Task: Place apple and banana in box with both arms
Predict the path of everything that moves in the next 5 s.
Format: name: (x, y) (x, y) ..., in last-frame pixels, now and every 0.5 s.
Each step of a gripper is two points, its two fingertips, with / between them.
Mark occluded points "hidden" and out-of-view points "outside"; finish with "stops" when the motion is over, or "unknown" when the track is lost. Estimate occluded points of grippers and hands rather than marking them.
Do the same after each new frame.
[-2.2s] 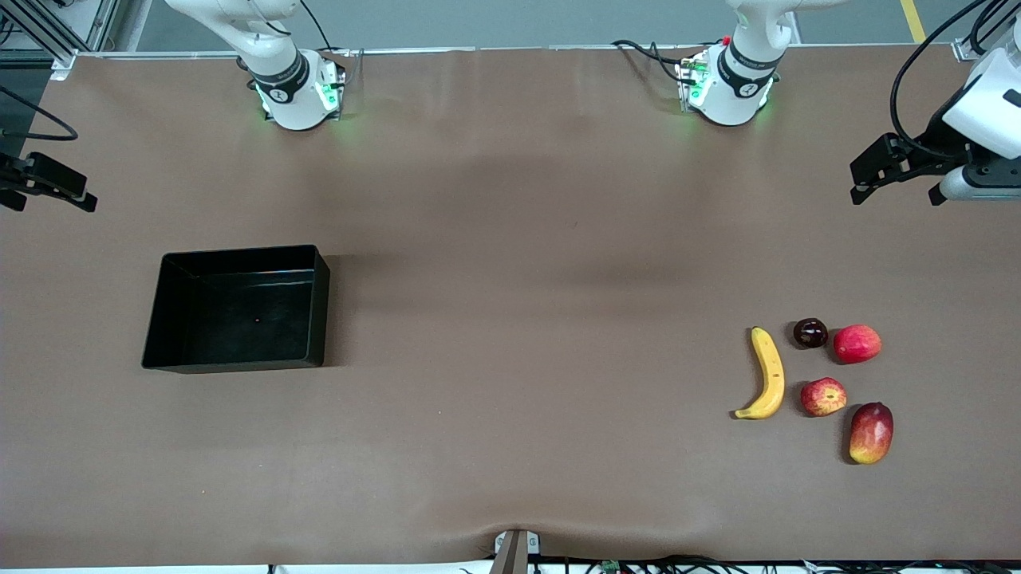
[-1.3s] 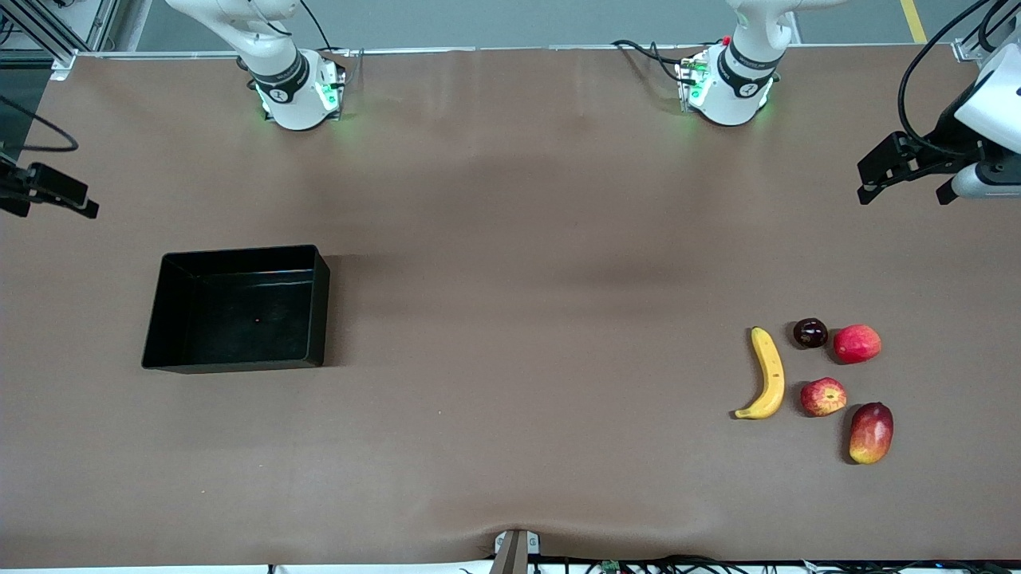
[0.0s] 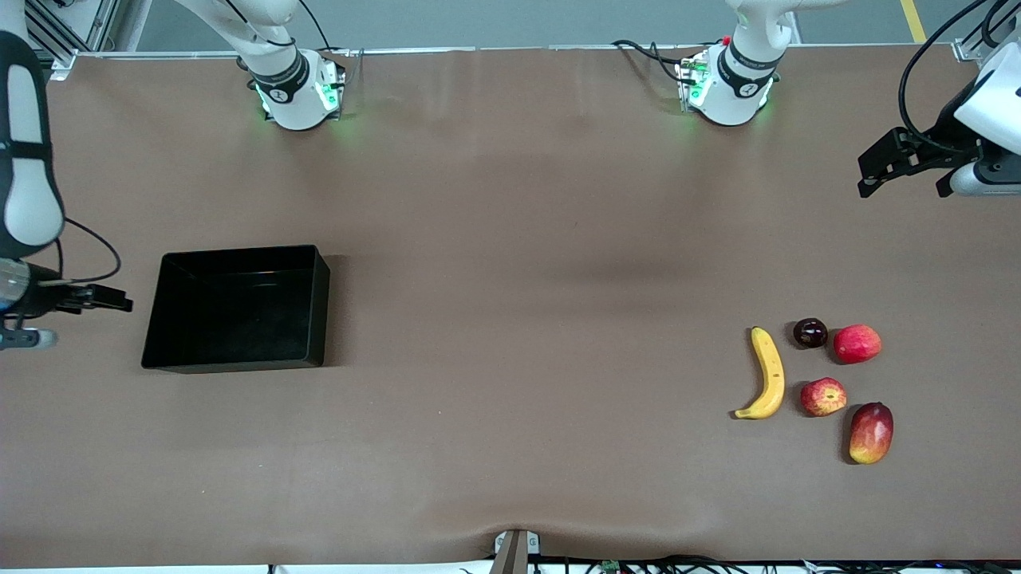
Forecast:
black box: (238, 308) (238, 308) (236, 308) (235, 303) (254, 306) (363, 311) (472, 316) (542, 321) (555, 325) stops
robot's left gripper: (864, 193)/(935, 192) (865, 193)/(937, 192) (865, 193)/(937, 192) (864, 194)/(936, 193) (866, 194)/(938, 193) (866, 194)/(939, 193) (868, 196)/(940, 195) (857, 239)/(923, 238) (840, 332)/(897, 329) (832, 381)/(880, 376) (812, 391)/(855, 385)
robot's right gripper: (81, 309)/(128, 307) (112, 319)/(152, 314) (156, 317)/(171, 315) (166, 316)/(168, 316) (182, 316)/(184, 316) (286, 315)/(288, 315) (409, 300)/(411, 301) (466, 319)/(468, 319) (470, 322)/(490, 324) (414, 322)/(461, 325) (292, 319)/(342, 325)

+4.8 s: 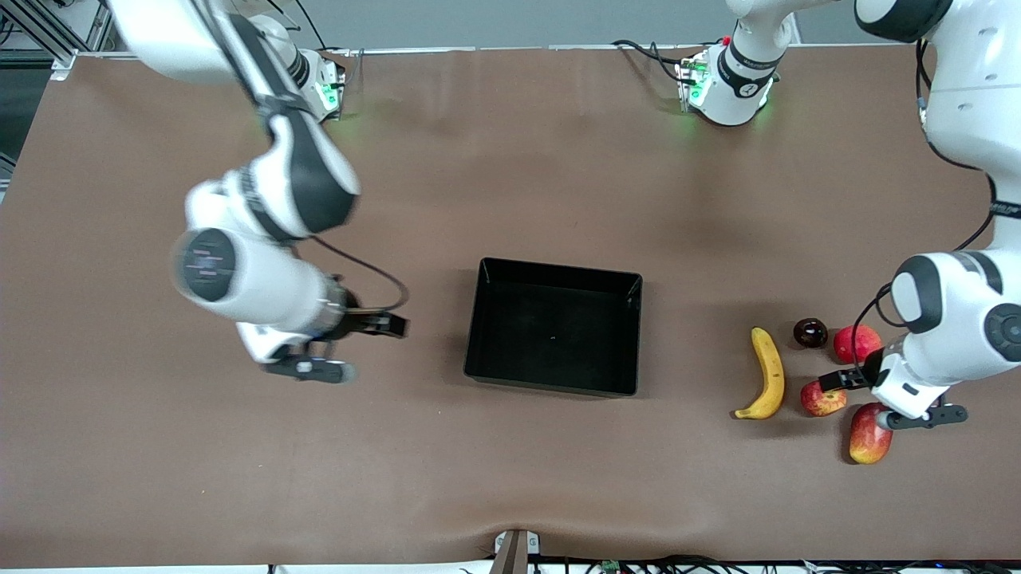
red-yellow apple: (823, 397) (823, 397) (796, 384) (770, 371) (747, 360) hidden hidden (590, 311) stops
robot's left gripper: (824, 389)/(868, 383) (808, 393)/(850, 388) (809, 398)/(839, 394) (820, 399)/(855, 397) (702, 343)/(738, 342) (600, 316)/(634, 316) (582, 314)/(612, 313) (573, 317)/(615, 316) (643, 350)/(692, 343) (752, 370)/(799, 369) (753, 374)/(788, 376)
robot's right gripper: (351, 326)/(399, 332) (212, 302)/(268, 305) (84, 257)/(148, 251) (34, 205)/(102, 200) stops

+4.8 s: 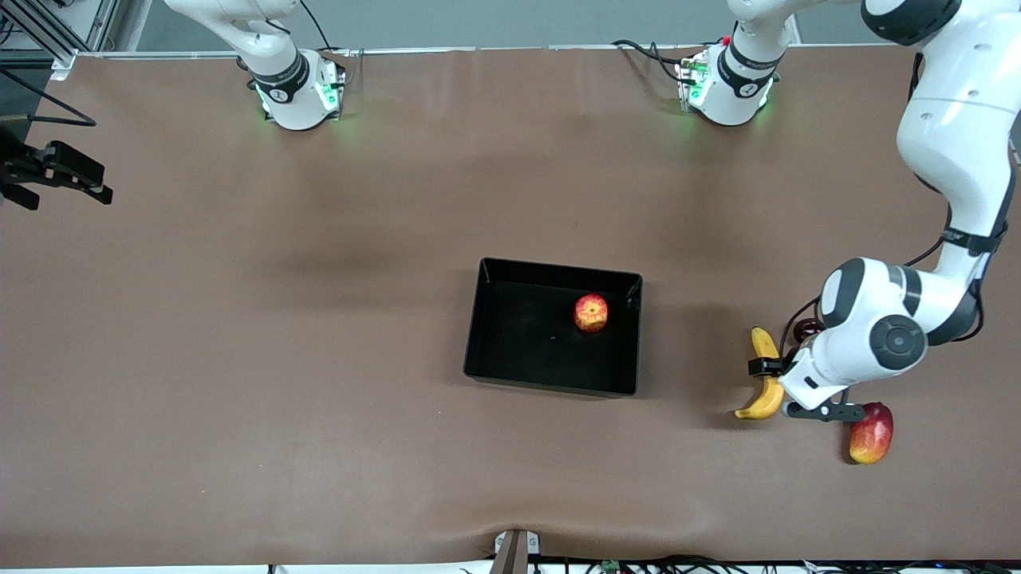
yellow banana: (766, 376) (761, 376) (685, 351) (593, 323) (528, 312) (529, 321) stops
robot's left gripper: (756, 373)/(798, 375) (760, 377)/(777, 378) (721, 366)/(738, 369) (582, 314)/(599, 316) (517, 312)/(533, 315) (533, 323)/(548, 324) (521, 326)/(555, 327) (610, 345)/(664, 334) (725, 317)/(791, 308) (816, 261)/(889, 259) (860, 208)/(934, 209)

